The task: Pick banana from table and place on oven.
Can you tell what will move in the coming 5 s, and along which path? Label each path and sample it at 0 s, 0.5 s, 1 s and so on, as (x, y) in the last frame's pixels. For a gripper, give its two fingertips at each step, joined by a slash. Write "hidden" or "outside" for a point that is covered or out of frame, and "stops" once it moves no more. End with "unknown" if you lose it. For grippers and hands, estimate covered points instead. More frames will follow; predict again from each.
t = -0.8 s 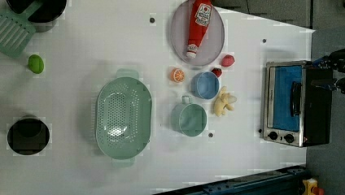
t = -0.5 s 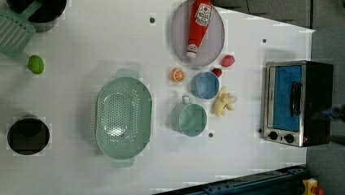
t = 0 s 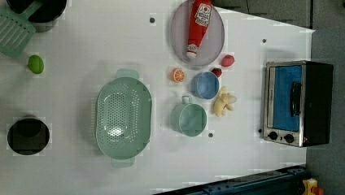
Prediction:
peeled yellow toy banana: (224, 101) (224, 101) (224, 101) (225, 102) (227, 103) (251, 103) (295, 104) (335, 103) (338, 93) (331, 103) (331, 104)
black robot gripper: outside outside (236, 96)/(249, 112) (230, 98)/(240, 111) (224, 100)/(232, 109) (245, 101)/(251, 109) (291, 101)/(296, 109) (332, 99)/(336, 108) (335, 89)/(340, 98) (328, 100)/(332, 112) (337, 99)/(338, 112)

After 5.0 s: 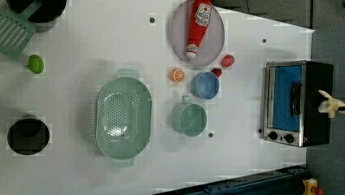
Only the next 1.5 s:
peeled yellow toy banana: (331, 104) (331, 100) (332, 96) (332, 93)

